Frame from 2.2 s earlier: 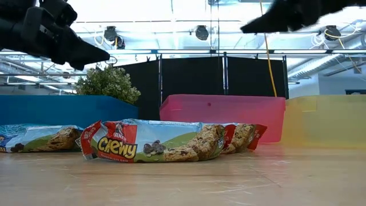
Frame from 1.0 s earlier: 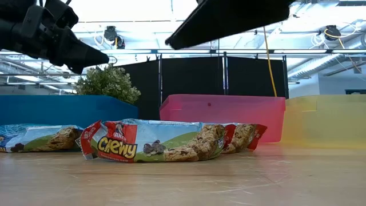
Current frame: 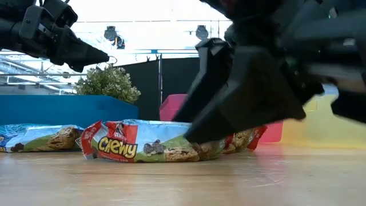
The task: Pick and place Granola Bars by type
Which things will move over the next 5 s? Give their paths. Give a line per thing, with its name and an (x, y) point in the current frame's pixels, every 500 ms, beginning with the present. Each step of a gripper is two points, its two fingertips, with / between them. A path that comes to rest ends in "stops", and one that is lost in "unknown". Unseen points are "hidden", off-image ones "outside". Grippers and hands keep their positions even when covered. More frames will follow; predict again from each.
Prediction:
red-ended Chewy granola bar: (156, 141) (153, 141) (144, 124) (234, 79) hidden hidden hidden hidden hidden hidden hidden
robot's left gripper: (109, 57)/(107, 55) (109, 58)/(107, 56) (107, 56)/(104, 53) (107, 56)/(104, 54) (107, 56)/(104, 54) (108, 53)/(105, 50) (108, 50)/(105, 48) (103, 60)/(102, 59) (98, 55)/(92, 51) (78, 102)/(40, 98) (68, 141)/(21, 153)
robot's right gripper: (181, 128)/(174, 116) (181, 134)/(175, 123) (171, 103)/(170, 102) (248, 31)/(248, 31) (307, 96)/(307, 96) (317, 111)/(315, 110) (285, 62)/(283, 64) (268, 20)/(268, 20) (271, 38)/(271, 38) (272, 32)/(272, 32) (272, 33)/(272, 33)

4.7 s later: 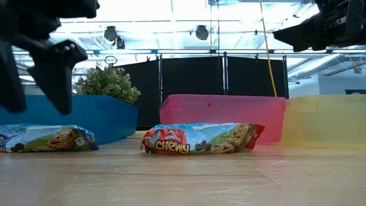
blue-ended Chewy granola bar: (41, 138) (37, 139) (33, 139) (42, 125) (52, 110) (59, 99) (59, 100) hidden hidden hidden hidden
robot's left gripper: (66, 115)/(16, 114) (66, 154)/(17, 170) (51, 164)/(32, 170) (62, 63)/(54, 59) (77, 90)/(75, 91) (72, 110)/(70, 111) (77, 109)/(68, 112) (101, 86)/(90, 90) (113, 66)/(112, 66) (121, 43)/(120, 43) (122, 56)/(122, 56)
robot's right gripper: (272, 32)/(272, 32) (272, 32)/(272, 32) (272, 32)/(272, 32) (272, 34)/(272, 34) (272, 34)/(272, 34) (272, 34)/(272, 34) (271, 35)/(271, 35) (271, 35)/(271, 35) (274, 45)/(274, 45) (274, 43)/(274, 43) (273, 37)/(273, 37)

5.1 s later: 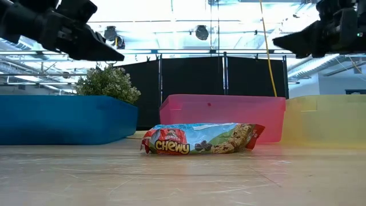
robot's left gripper: (124, 58)/(124, 58) (123, 67)/(122, 66) (123, 67)/(122, 66) (122, 66)/(121, 65) (119, 63)/(117, 62) (115, 71)/(113, 70) stops
robot's right gripper: (271, 39)/(271, 39) (255, 25)/(255, 25) outside outside outside outside outside outside (219, 71)/(218, 72) (224, 119)/(224, 119) (221, 118)/(217, 116)

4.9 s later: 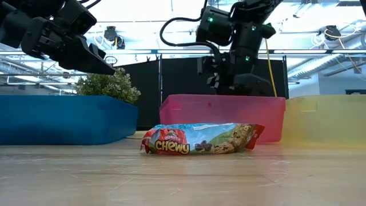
red-ended Chewy granola bar: (202, 138) (202, 138) (202, 138) (202, 138) (202, 138) (202, 138) (202, 138) (202, 138) (201, 135) (223, 123) (262, 106)
robot's left gripper: (114, 72)/(113, 72) (116, 69)/(115, 68) (117, 67)/(116, 66) (117, 65)/(116, 64) (120, 53)/(119, 52) (154, 63)/(153, 61) (170, 88)/(165, 82) (185, 131)/(185, 136) (180, 150)/(178, 156) (190, 82)/(188, 79) (250, 60)/(251, 59)
robot's right gripper: (222, 121)/(218, 119) (216, 69)/(211, 68) (224, 52)/(223, 52) (247, 30)/(247, 30) (275, 51)/(275, 51) (277, 53)/(277, 53) (277, 53)/(277, 53) (277, 55)/(277, 55) (278, 56)/(278, 56) (277, 55)/(277, 55) (274, 31)/(274, 31)

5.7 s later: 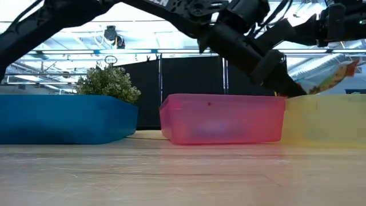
robot's left gripper: (307, 94)/(308, 94) (309, 100)/(311, 102) (253, 20)/(249, 15) (145, 11)/(145, 10) (112, 45)/(112, 45) (116, 51)/(115, 51) (113, 49)/(112, 48) (113, 49)/(111, 47) (111, 46)/(109, 45) (110, 50)/(108, 48) (110, 51)/(108, 49)
robot's right gripper: (275, 34)/(275, 34) (277, 33)/(277, 33) (277, 34)/(277, 34) (277, 37)/(277, 37) (278, 30)/(278, 30) (262, 19)/(262, 19) outside outside outside outside outside

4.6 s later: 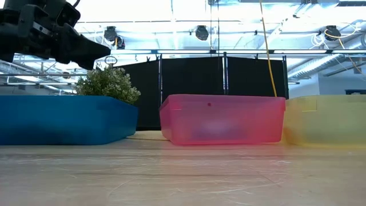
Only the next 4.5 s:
brown-ended granola bar: hidden hidden (283, 41) (254, 67) (216, 101) hidden hidden hidden hidden hidden
robot's left gripper: (110, 50)/(108, 49) (110, 51)/(108, 50) (110, 54)/(108, 53) (111, 55)/(109, 54) (110, 69)/(108, 68) (108, 72)/(106, 71) (107, 76)/(105, 75) (107, 75)/(106, 74) (113, 64)/(112, 63) (54, 28)/(54, 28)
robot's right gripper: outside outside outside (210, 58)/(208, 58) (207, 109)/(205, 108) (200, 103)/(195, 103) (217, 38)/(216, 40) (254, 21)/(254, 21) (264, 54)/(264, 54) (266, 58)/(266, 58)

